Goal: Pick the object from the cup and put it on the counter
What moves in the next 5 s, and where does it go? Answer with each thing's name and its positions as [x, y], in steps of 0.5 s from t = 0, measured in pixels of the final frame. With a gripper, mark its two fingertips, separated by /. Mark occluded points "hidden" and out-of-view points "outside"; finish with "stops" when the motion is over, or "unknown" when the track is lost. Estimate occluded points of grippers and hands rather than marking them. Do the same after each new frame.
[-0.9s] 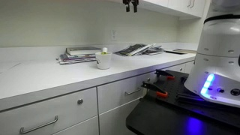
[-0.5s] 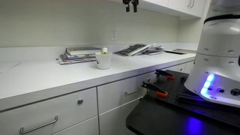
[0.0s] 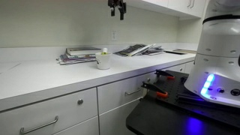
red and yellow glue stick: [104, 57] [104, 57] [104, 57] [104, 57] [103, 58] [103, 58] [103, 58] [103, 58] [103, 58] [102, 58] [103, 50]
gripper: [121, 20]/[113, 16] [114, 38]/[106, 33] [114, 48]/[106, 45] [108, 52]/[101, 50] [102, 52]/[101, 52] [102, 50]/[100, 49] [105, 51]/[98, 48] [107, 51]/[100, 47] [109, 52]/[103, 49] [108, 53]/[106, 51] [105, 45]/[103, 42]

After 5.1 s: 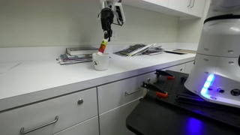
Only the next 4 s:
red and yellow glue stick: [103, 47] [118, 37] [127, 40] [129, 50] [129, 52] [129, 54] [128, 57] [130, 58] [130, 58]
gripper: [108, 41]/[106, 39] [122, 32]/[121, 29] [130, 33]/[129, 32] [131, 43]/[130, 44] [130, 44]/[129, 45] [129, 46]/[129, 49] [130, 50]/[130, 54] [128, 47]/[126, 52] [128, 41]/[124, 44]

